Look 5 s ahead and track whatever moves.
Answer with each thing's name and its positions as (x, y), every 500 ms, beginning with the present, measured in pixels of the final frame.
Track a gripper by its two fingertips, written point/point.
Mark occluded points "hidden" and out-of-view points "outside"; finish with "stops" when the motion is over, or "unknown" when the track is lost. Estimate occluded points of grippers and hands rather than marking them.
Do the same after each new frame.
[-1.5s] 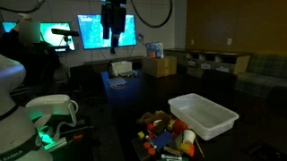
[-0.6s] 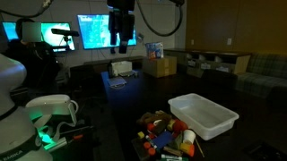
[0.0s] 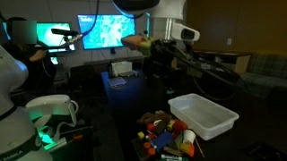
gripper: (167, 99)/(150, 88) (194, 142)/(173, 126) outside/(194, 159) outside outside outside outside outside outside outside outside

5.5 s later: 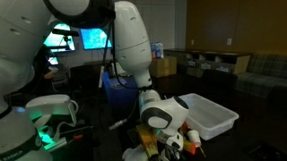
white cloth: (137, 158) (136, 146) (131, 132) (129, 124) (137, 119) (152, 117) (170, 141) (178, 155) (174, 159) (165, 156) (158, 147)
gripper: outside/(145, 159) (143, 144)/(143, 142) (138, 127)/(137, 126) (135, 119)/(134, 118) (142, 113)/(141, 112) (158, 110)/(157, 108) (177, 130)/(176, 128) (193, 157)/(191, 154) outside outside (164, 144)/(163, 143)

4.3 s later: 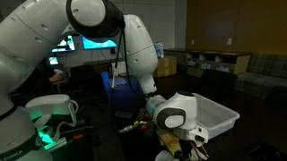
white cloth: (167, 159) (160, 150) (153, 140) (154, 138) (168, 150) (162, 155) (149, 158) (134, 155) (123, 146) (119, 138) (121, 131)
yellow tub with orange lid: hidden hidden hidden (180, 136) (186, 139) stops
gripper: outside (170, 150)/(169, 148) (157, 136)/(156, 135) (158, 131)/(156, 130) (176, 146)/(174, 145) outside outside outside (130, 141)/(129, 140) (123, 134)/(122, 133) (126, 126)/(124, 125)

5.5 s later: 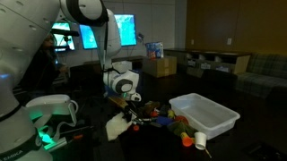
white cloth: (118, 126) (118, 115) (125, 109) (129, 105) (134, 118) (135, 139) (132, 147) (130, 139) (128, 131) (130, 125) (130, 116)
gripper: (122, 121)/(121, 120) (122, 112)/(120, 111) (130, 104)/(129, 103) (133, 99)/(132, 98) (139, 109)/(138, 107) (140, 136)/(139, 134) (139, 149)/(138, 148) (131, 140)/(130, 139) (130, 128)/(129, 127) (137, 122)/(136, 121) (135, 114)/(135, 113)

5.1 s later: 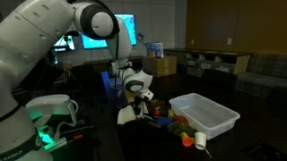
white cloth: (130, 114) (131, 114) (134, 117) (156, 141) (173, 158) hidden (206, 159) (206, 157) (198, 155) (188, 154) (178, 152)
white paper cup: (200, 140) (200, 140) (200, 140) (200, 140) (200, 140) (200, 140) (200, 140) (199, 140) (191, 137) (180, 132) (168, 128)
yellow tub with orange lid: (187, 140) (187, 140) (187, 140) hidden hidden (187, 140) (187, 140) (187, 140) (181, 138) (172, 136) (164, 133)
gripper: (134, 111)/(134, 110) (133, 106)/(132, 105) (137, 111)/(136, 110) (158, 139)/(156, 137) outside outside outside outside (216, 159)/(214, 159) (206, 159)/(204, 157) (183, 154)/(181, 153)

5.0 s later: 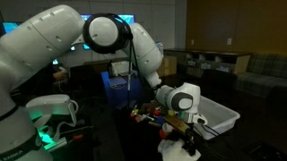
white cloth: (178, 152) (165, 144) (155, 136) (148, 125) (141, 115) (136, 106) (139, 106) (147, 117) (161, 142) (172, 151) (181, 152)
white paper cup: (168, 128) hidden hidden (139, 110) (135, 106) (131, 104) stops
yellow tub with orange lid: (164, 133) (156, 127) (148, 123) (139, 119) hidden hidden hidden (138, 109) stops
blue block: (161, 120) hidden hidden hidden (154, 112) (153, 111) (153, 111) hidden (153, 111) stops
brown plush toy: (152, 107) (151, 107) (151, 107) hidden (153, 103) stops
green and white marker: (135, 110) (135, 110) (134, 110) (132, 111) (127, 110) (125, 110) stops
gripper: (183, 154)/(181, 153) (163, 143)/(162, 142) (163, 134)/(162, 134) (154, 123)/(153, 122) (143, 113)/(142, 112) (139, 104)/(139, 103) (141, 103)/(140, 102) (150, 111)/(149, 110) (165, 140)/(163, 138) (182, 156)/(181, 154) (192, 153)/(191, 151)

